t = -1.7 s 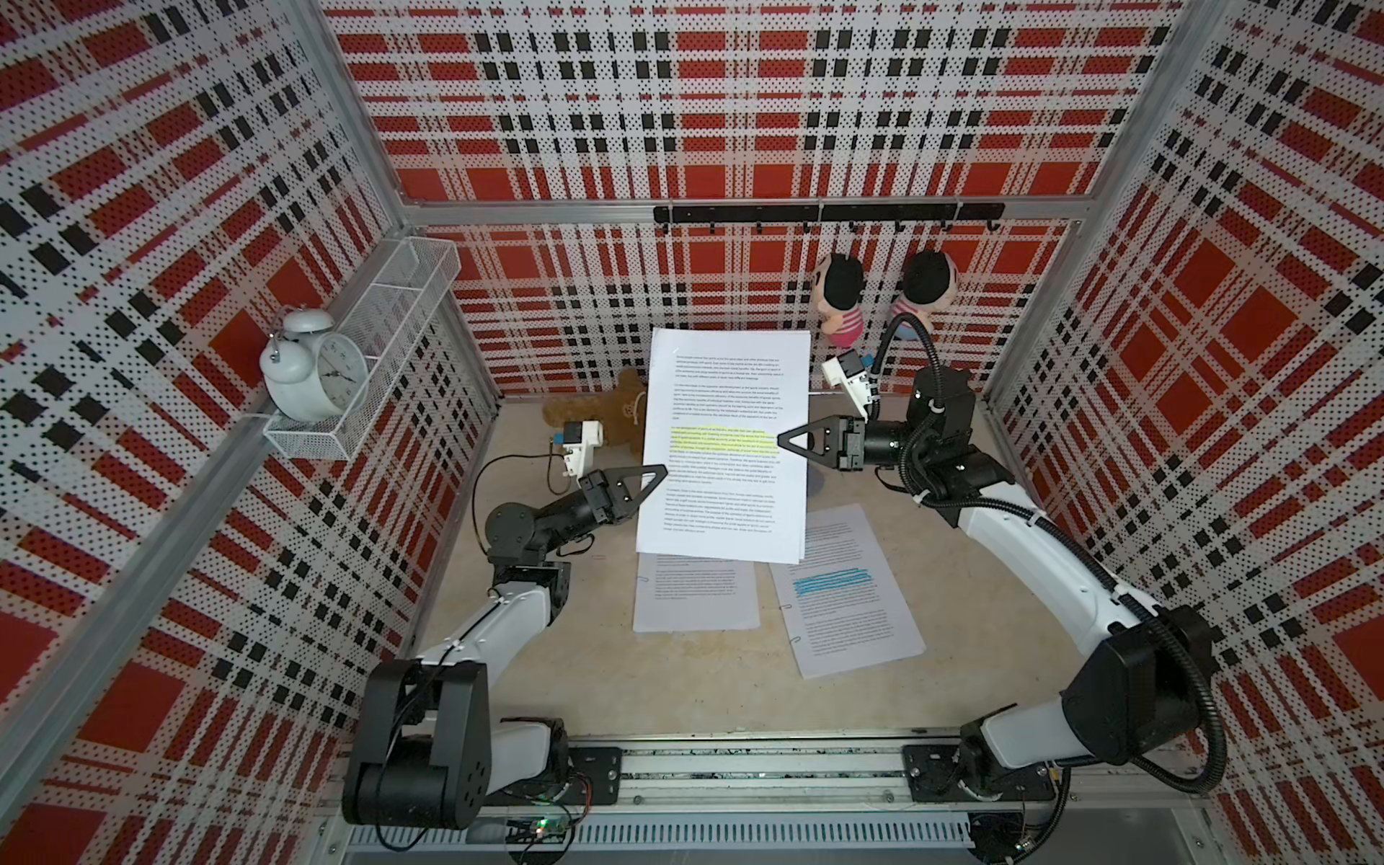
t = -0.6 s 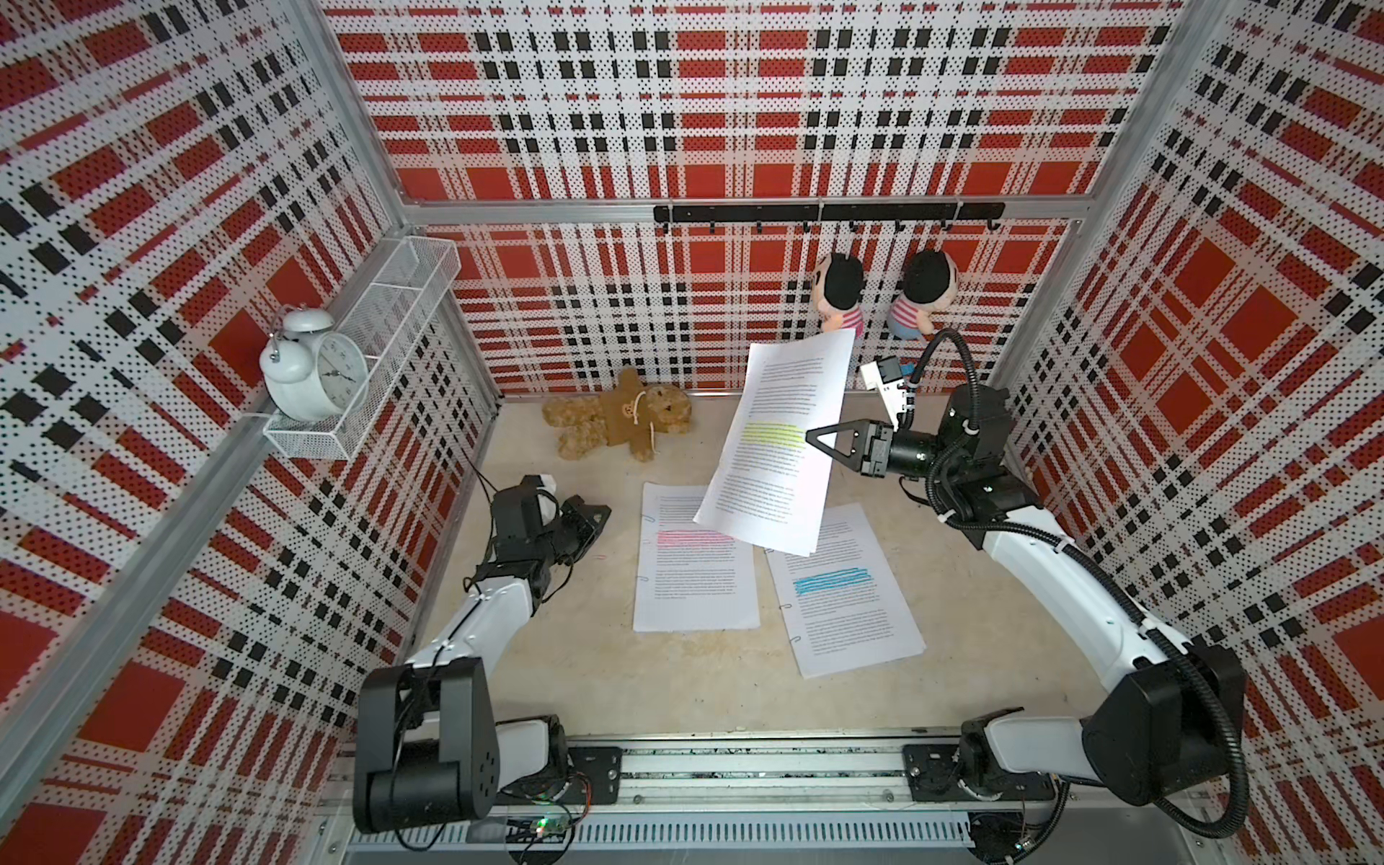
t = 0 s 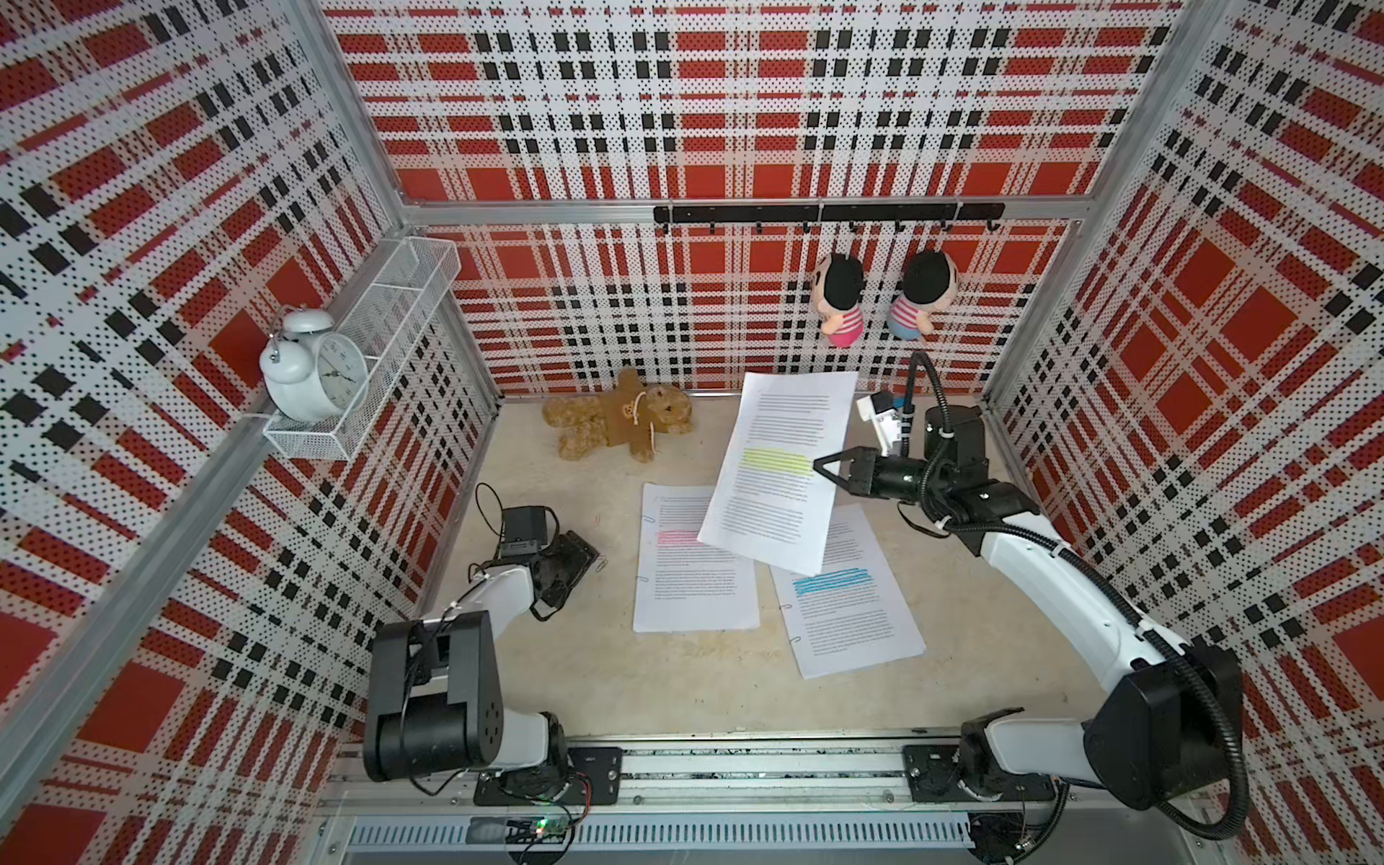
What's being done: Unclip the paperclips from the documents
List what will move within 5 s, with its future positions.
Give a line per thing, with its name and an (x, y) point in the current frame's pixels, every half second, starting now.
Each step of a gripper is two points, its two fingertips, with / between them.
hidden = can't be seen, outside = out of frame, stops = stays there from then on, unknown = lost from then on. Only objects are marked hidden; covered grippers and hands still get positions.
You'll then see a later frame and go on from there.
document with yellow highlight: (781, 469) (844, 495) (907, 520) (958, 541) stops
document with pink highlight: (696, 558) (696, 558) (696, 558) (697, 559) (701, 563) (705, 567) (696, 550) (681, 514) (675, 488) (685, 479) (691, 467)
robot's left gripper: (573, 582)/(596, 551) (575, 551)/(607, 518) (610, 536)/(651, 507) (618, 531)/(659, 507) (637, 532)/(674, 510) (660, 551)/(675, 537) (665, 525)/(666, 524) (668, 497)/(669, 497) (662, 477)/(664, 478) (670, 469)/(671, 470) (674, 474)/(675, 476)
robot's right gripper: (817, 464)/(818, 464) (940, 474)/(941, 476) (961, 463)/(1007, 494) (836, 490)/(886, 509) (735, 537)/(781, 542) (718, 538)/(751, 543) (714, 540)/(748, 544) (745, 482)/(796, 470) (741, 478)/(777, 453) (743, 492)/(768, 453) (740, 472)/(752, 431)

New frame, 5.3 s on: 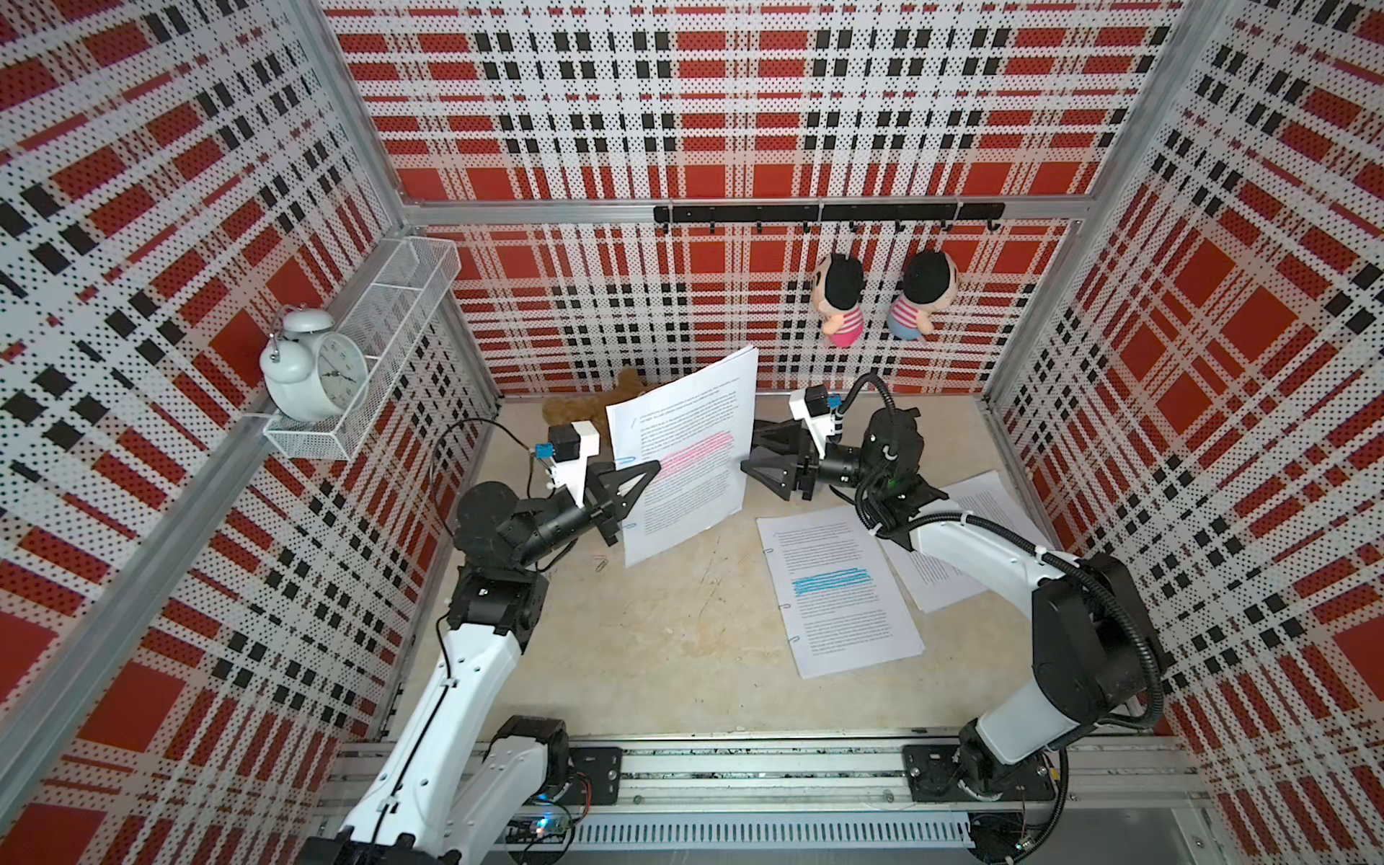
document with pink highlight: (683, 454) (688, 451) (692, 448) (692, 447) (693, 445) (697, 452) (701, 461) (708, 474) (713, 483) (736, 469) (770, 440)
robot's right gripper: (742, 465)/(749, 437) (741, 440)/(746, 416) (742, 418)/(743, 413) (741, 417)/(741, 416) (749, 416)/(749, 414) (753, 423)/(753, 421) (760, 430)/(760, 428) (768, 441)/(768, 440) (776, 453)/(777, 452) (785, 460)/(785, 459) (806, 444)/(806, 443)

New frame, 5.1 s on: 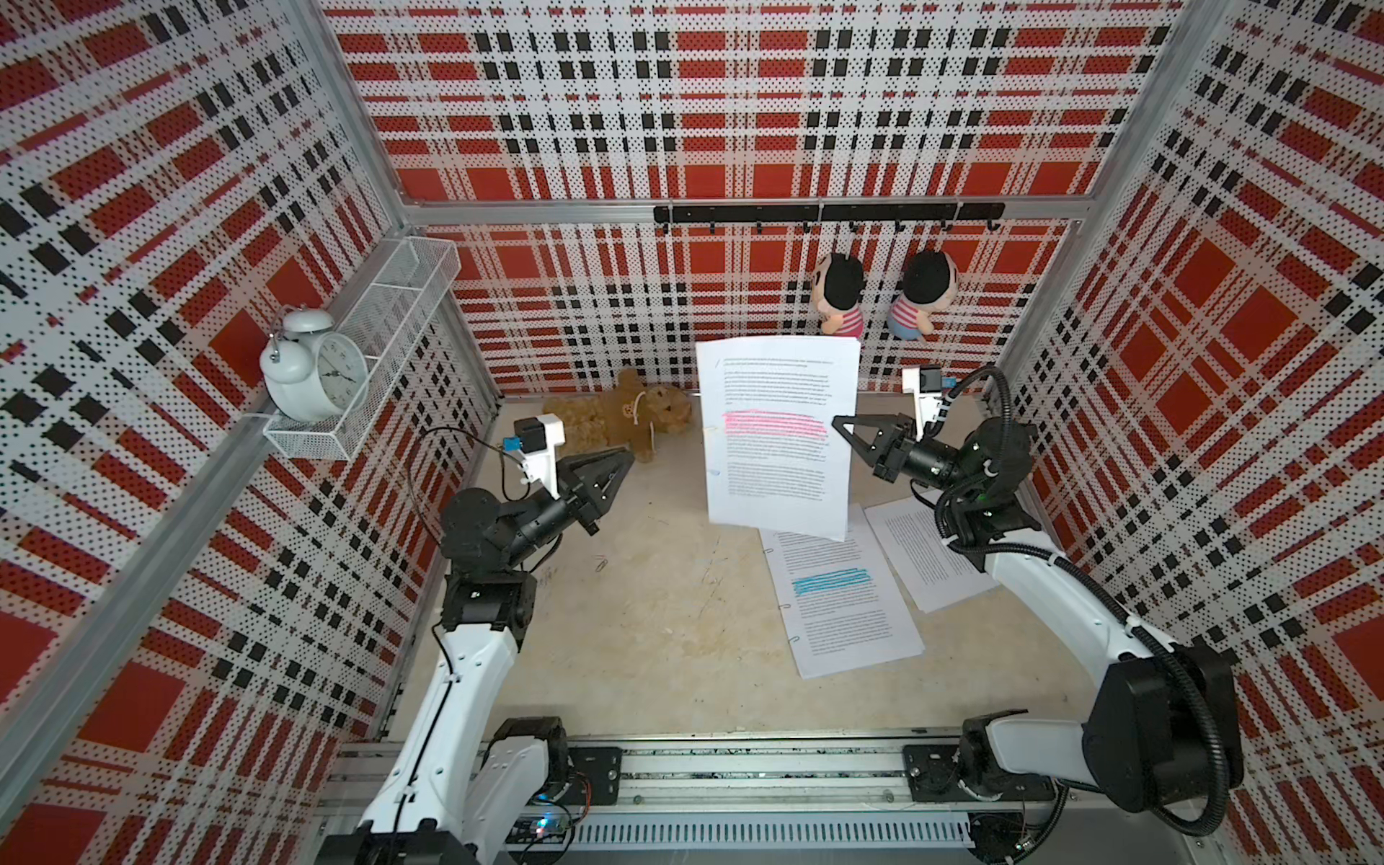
document with pink highlight: (776, 435) (775, 423) (728, 422) (681, 422) (688, 424) (694, 426) (699, 431) (703, 439) (704, 460) (707, 474) (712, 484)
robot's left gripper: (628, 453)/(634, 458) (638, 449)/(641, 451) (620, 437)/(637, 433) (647, 419)/(643, 410) (656, 420)/(649, 418) (644, 421)/(641, 420) (643, 428)/(642, 427) (638, 435)/(638, 435) (641, 454)/(641, 454) (640, 461)/(641, 461) (645, 468)/(645, 468)
robot's right gripper: (831, 422)/(831, 422) (815, 408)/(816, 408) (752, 409)/(752, 409) (713, 395)/(714, 395) (731, 393)/(732, 393) (746, 392)/(746, 392) (751, 389)/(752, 389) (755, 398)/(755, 398) (766, 427)/(767, 427) (769, 435)/(769, 435) (778, 446)/(779, 446)

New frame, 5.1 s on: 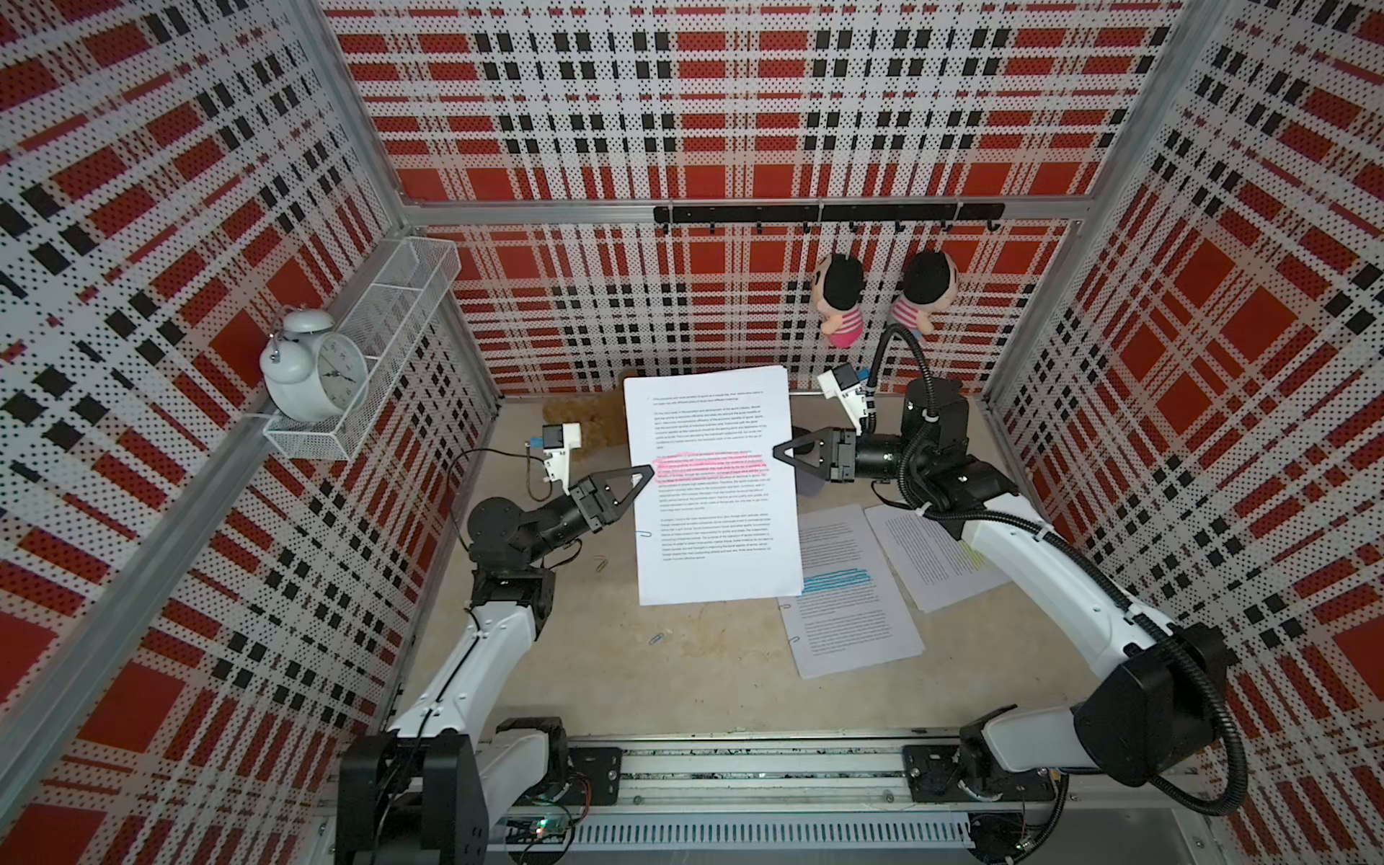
document with pink highlight: (714, 487) (760, 448) (807, 435) (770, 456) (731, 465) (692, 464) (666, 457) (664, 448) (665, 441) stops
robot's left gripper: (646, 469)/(646, 469) (646, 471)/(646, 471) (602, 471)/(603, 470) (599, 562)/(601, 560) (580, 576)/(608, 550) (601, 470)/(615, 448) (619, 437)/(616, 426) (635, 439)/(626, 433) (628, 446)/(624, 443) (624, 444)/(624, 443) (619, 436)/(619, 436)
robot's right gripper: (780, 448)/(781, 448) (791, 446)/(791, 446) (848, 406)/(848, 406) (775, 448)/(776, 447) (751, 453)/(751, 453) (705, 441)/(706, 441) (681, 427)/(681, 427) (672, 414)/(672, 414) (702, 394)/(702, 394) (706, 399)/(706, 400) (705, 420)/(711, 424)

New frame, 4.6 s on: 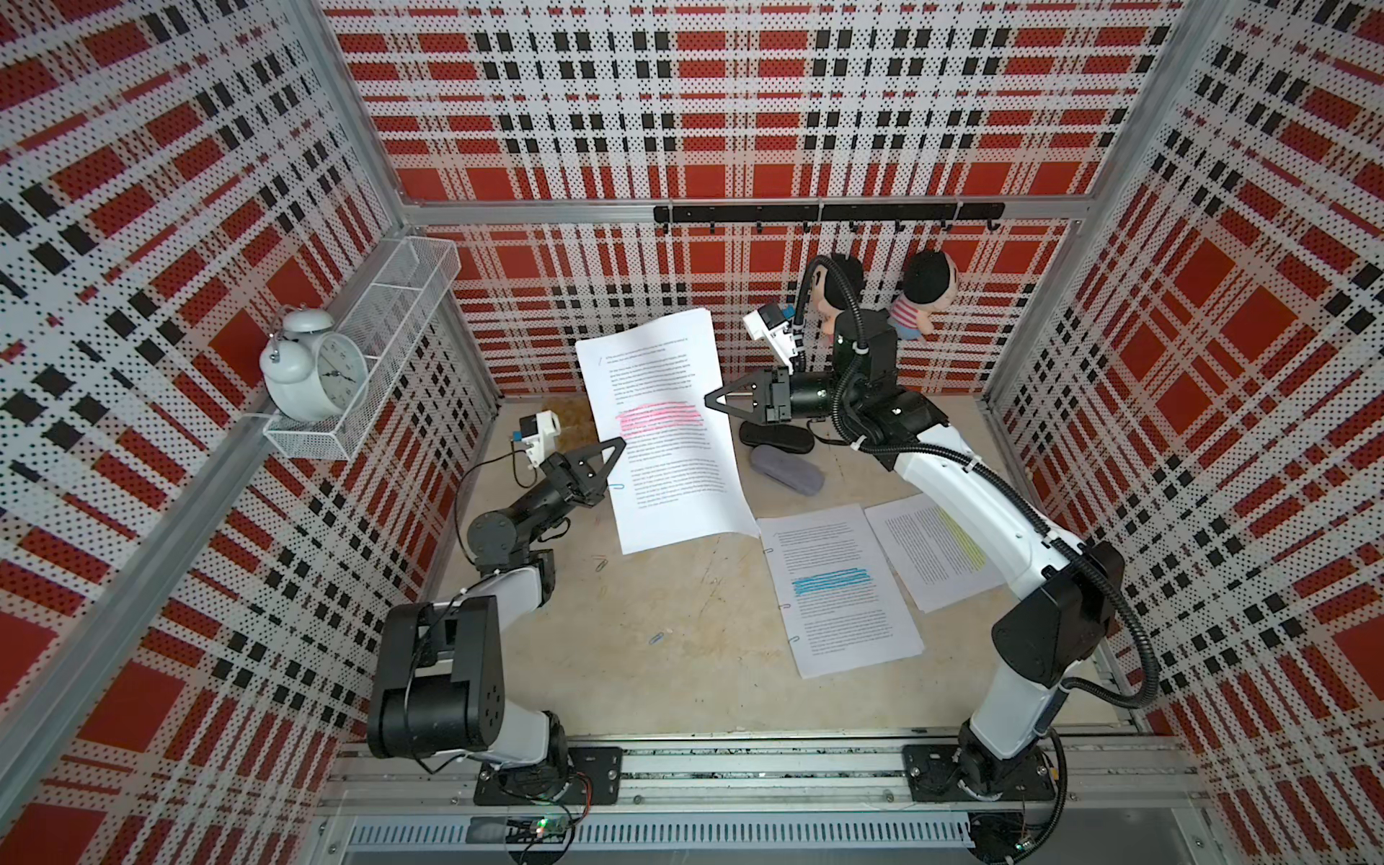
document with pink highlight: (666, 432) (672, 435) (675, 437) (699, 424) (708, 418) (708, 420) (711, 431) (714, 444) (717, 436) (720, 428) (767, 403)
robot's left gripper: (623, 443)/(623, 443) (618, 433)/(618, 433) (616, 428)/(616, 428) (627, 439)/(617, 432) (642, 447)/(634, 442) (639, 446)/(639, 445) (639, 458)/(639, 458) (640, 463)/(639, 463) (640, 465)/(640, 465) (646, 466)/(646, 466) (652, 475)/(652, 475)
robot's right gripper: (707, 401)/(707, 402) (705, 424)/(711, 429) (711, 411)/(712, 412) (732, 390)/(733, 391) (735, 387)/(735, 387) (736, 389)/(737, 389) (750, 414)/(751, 414) (756, 428)/(757, 427) (763, 437)/(763, 437) (766, 422)/(767, 422) (768, 420)/(769, 420)

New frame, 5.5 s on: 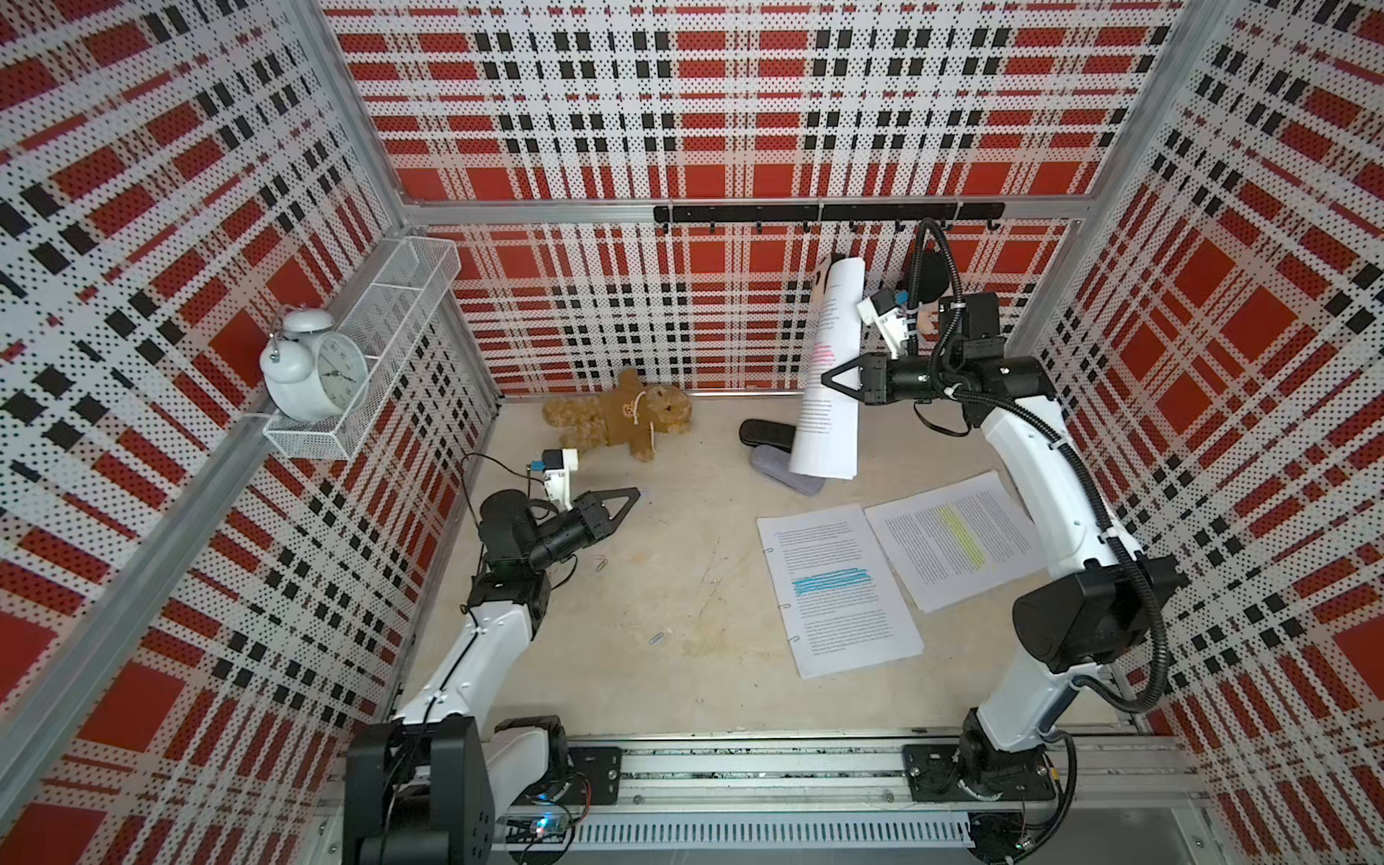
document with pink highlight: (830, 372) (739, 437) (687, 453) (683, 478) (685, 496) (696, 500) stops
document with blue highlight: (839, 590) (839, 590) (839, 590) (839, 590) (839, 590) (839, 590) (839, 590) (841, 589) (842, 581) (832, 558) (824, 541)
robot's left gripper: (637, 494)/(638, 494) (606, 565)/(607, 564) (574, 607)/(602, 579) (553, 558)/(582, 534) (551, 531)/(583, 508) (639, 511)/(679, 494) (747, 544)/(786, 534) (771, 565)/(808, 551) (806, 551)/(822, 539) (799, 560)/(800, 560) (781, 489)/(783, 489)
robot's right gripper: (823, 379)/(824, 379) (747, 444)/(748, 444) (688, 461)/(690, 461) (698, 482)/(699, 482) (695, 472)/(731, 472) (828, 481)/(873, 490) (854, 539)/(897, 552) (845, 538)/(883, 552) (838, 534)/(876, 548) (837, 538)/(874, 552) (830, 507)/(861, 508)

